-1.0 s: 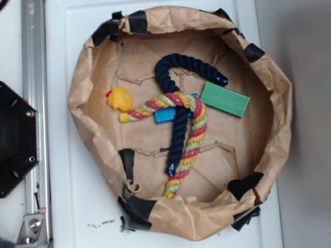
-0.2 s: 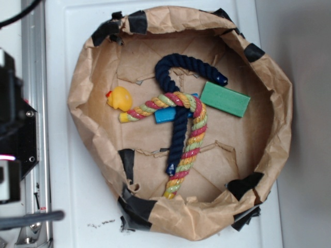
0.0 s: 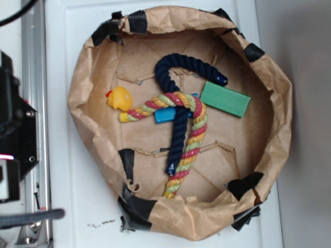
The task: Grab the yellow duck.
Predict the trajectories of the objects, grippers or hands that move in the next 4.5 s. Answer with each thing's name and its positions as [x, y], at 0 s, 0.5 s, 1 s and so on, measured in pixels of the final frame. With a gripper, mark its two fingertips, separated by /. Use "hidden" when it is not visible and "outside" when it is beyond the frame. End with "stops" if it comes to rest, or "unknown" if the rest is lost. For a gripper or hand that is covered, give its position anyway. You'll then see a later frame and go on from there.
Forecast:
yellow rubber duck: [120, 98] hidden [120, 98] [120, 98] [121, 98] [119, 95] [133, 86] [151, 91] [181, 109] [232, 141]
black robot gripper: outside [97, 104]/[104, 73] [152, 94]/[158, 66] [127, 96]/[134, 71] [123, 98]/[128, 82] [122, 96]/[126, 84] [138, 89]/[141, 76] [155, 93]/[160, 79] [188, 112]/[190, 99] [238, 146]/[238, 132]

